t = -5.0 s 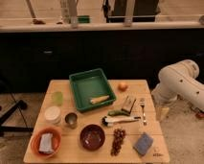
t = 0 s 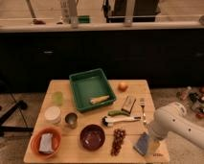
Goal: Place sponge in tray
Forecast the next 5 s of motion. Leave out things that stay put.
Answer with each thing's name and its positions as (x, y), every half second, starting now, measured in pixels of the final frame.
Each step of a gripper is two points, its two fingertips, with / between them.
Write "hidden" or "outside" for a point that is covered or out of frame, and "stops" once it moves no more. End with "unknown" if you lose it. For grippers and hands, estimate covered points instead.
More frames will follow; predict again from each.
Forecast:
blue sponge: (143, 144) (140, 141) (136, 138) (132, 135) (128, 132) (124, 129) (121, 126) (117, 123) (113, 120) (109, 117) (106, 114)
robot's right gripper: (148, 152)/(144, 128) (148, 154)/(144, 130) (149, 155)/(144, 133) (148, 149)/(146, 139) (147, 140)/(147, 138) (144, 135)/(143, 134) (139, 130)/(139, 128) (130, 124)/(130, 123) (125, 117)/(124, 116) (118, 113)/(117, 111) (112, 108)/(111, 107)

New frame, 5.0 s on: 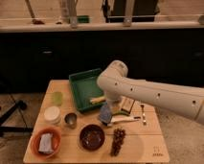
blue sponge: (106, 114) (104, 111) (103, 109) (102, 107) (101, 105) (100, 102) (98, 100) (97, 98) (96, 96) (95, 93) (95, 93)
robot's right gripper: (112, 108)/(111, 107) (107, 104)/(106, 102) (103, 99)/(103, 98) (102, 97)/(102, 96) (101, 95)/(101, 94) (100, 93)/(100, 92) (100, 92)/(100, 91) (100, 91)/(100, 90) stops

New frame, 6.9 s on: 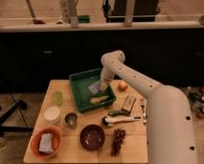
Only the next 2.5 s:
blue sponge: (96, 87) (96, 87) (96, 87) (95, 87) (95, 88) (94, 91)
robot's right gripper: (101, 87)/(101, 85) (101, 87)/(101, 86) (101, 87)/(101, 86) (100, 90)/(100, 84) (101, 94)/(100, 79) (101, 95)/(100, 79)

